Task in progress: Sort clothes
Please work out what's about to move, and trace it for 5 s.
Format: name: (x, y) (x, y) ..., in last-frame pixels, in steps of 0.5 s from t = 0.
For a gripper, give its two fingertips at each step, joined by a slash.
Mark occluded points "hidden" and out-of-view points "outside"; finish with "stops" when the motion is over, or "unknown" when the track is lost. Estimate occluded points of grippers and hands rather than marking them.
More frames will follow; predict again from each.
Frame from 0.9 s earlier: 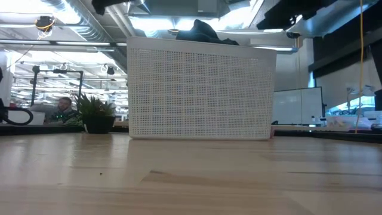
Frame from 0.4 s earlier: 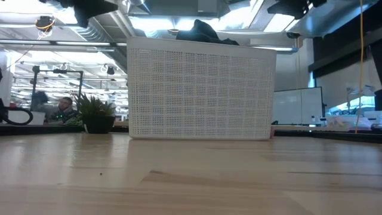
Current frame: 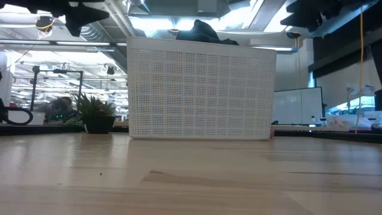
left gripper: (110, 15)/(106, 1) (103, 25)/(98, 11) (95, 29)/(92, 22) (96, 34)/(94, 30) (96, 39)/(95, 35) (96, 43)/(95, 40) (95, 44)/(95, 41) (97, 44)/(96, 41) (98, 46)/(98, 42) stops
right gripper: (280, 23)/(286, 9) (292, 27)/(298, 13) (292, 28)/(300, 13) (295, 37)/(301, 23) (302, 35)/(305, 28) (307, 28)/(308, 24) (304, 39)/(305, 35) (302, 48)/(302, 45) stops

